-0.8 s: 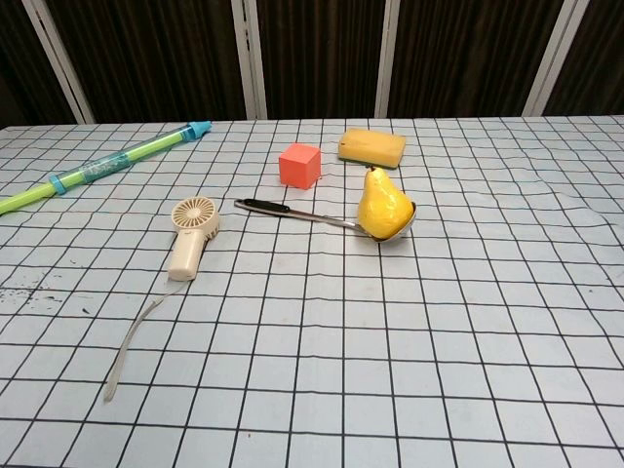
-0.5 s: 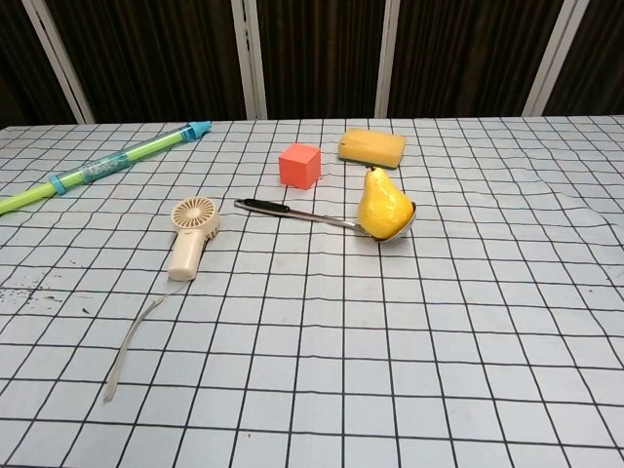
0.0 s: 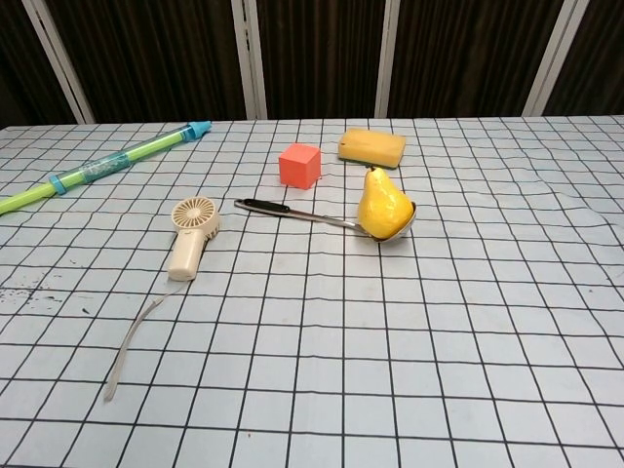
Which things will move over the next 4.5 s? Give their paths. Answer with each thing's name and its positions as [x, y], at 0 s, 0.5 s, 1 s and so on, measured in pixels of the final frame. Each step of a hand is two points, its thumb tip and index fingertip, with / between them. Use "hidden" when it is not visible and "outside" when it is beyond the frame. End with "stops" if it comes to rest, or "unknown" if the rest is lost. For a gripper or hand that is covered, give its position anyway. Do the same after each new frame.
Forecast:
robot hand: outside outside [130, 254]/[172, 210] [140, 261]/[180, 219] [147, 266]/[184, 226] [149, 269]/[186, 230] [153, 270]/[190, 230] [154, 271]/[191, 230] [153, 267]/[189, 225] [151, 241]/[184, 198]

